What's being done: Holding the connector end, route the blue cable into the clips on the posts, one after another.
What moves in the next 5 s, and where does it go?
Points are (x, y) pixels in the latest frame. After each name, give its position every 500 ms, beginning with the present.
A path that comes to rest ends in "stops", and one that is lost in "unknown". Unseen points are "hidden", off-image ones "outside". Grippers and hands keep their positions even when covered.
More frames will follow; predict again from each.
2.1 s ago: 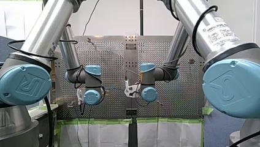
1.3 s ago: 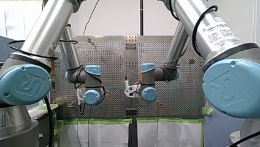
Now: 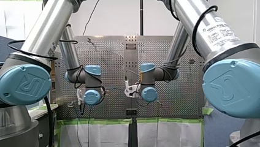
blue cable: (97, 102) (97, 102) (95, 106) (96, 108) (96, 108) (93, 103) (91, 97) (89, 89) (87, 83) (83, 78) (80, 73)
robot's left gripper: (102, 90) (102, 90) (100, 97) (100, 98) (100, 98) (98, 94) (97, 82) (96, 68) (94, 57) (91, 46) (86, 36)
robot's right gripper: (139, 87) (139, 87) (139, 87) (143, 93) (144, 96) (142, 86) (136, 67) (132, 59) (128, 54) (123, 51) (118, 47)

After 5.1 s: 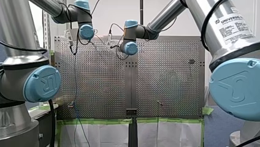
blue cable: (79, 71) (78, 71) (79, 72) (79, 72) (79, 72) (78, 73) (74, 73) stops
robot's left gripper: (86, 33) (87, 37) (85, 37) (83, 39) (86, 39) (84, 40) (83, 40) (82, 40) (81, 39) (82, 40) (82, 45)
robot's right gripper: (117, 45) (112, 41) (111, 43) (113, 41) (112, 42) (111, 42) (112, 43) (113, 45) (112, 43) (114, 42) (118, 43)

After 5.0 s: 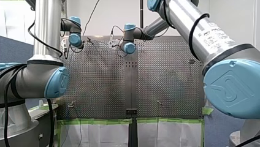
blue cable: (73, 74) (73, 74) (73, 74) (74, 74) (75, 74) (78, 74) (82, 73) stops
robot's left gripper: (82, 45) (82, 43) (83, 46) (83, 46) (81, 46) (82, 50) (83, 45) (84, 39) (86, 38) (88, 36) (89, 38)

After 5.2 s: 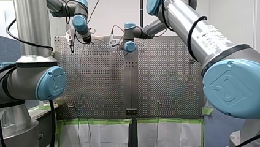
robot's left gripper: (89, 39) (87, 40) (88, 39) (94, 38) (97, 37) (98, 39) (100, 41) (100, 43) stops

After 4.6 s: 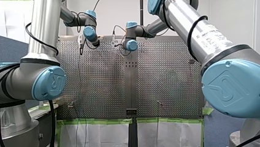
robot's left gripper: (98, 43) (98, 43) (100, 43) (100, 45) (101, 47) (102, 50) (104, 56) (105, 59) (108, 64) (110, 76) (115, 83)
robot's right gripper: (120, 44) (121, 46) (121, 48) (121, 47) (122, 48) (122, 54) (125, 62) (128, 69) (131, 75) (134, 81) (137, 86)

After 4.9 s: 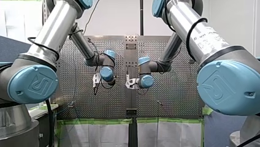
blue cable: (83, 73) (87, 75) (90, 75) (92, 75) (95, 76) (97, 76) (100, 76) (101, 75) (102, 75) (104, 75) (106, 75)
robot's left gripper: (113, 82) (121, 90) (125, 95) (129, 103) (136, 113) (143, 111) (150, 108) (154, 107) (156, 103) (154, 107) (159, 105)
robot's right gripper: (137, 85) (142, 90) (151, 105) (158, 109) (163, 105) (171, 105) (175, 109) (178, 107) (180, 107) (183, 108) (186, 106)

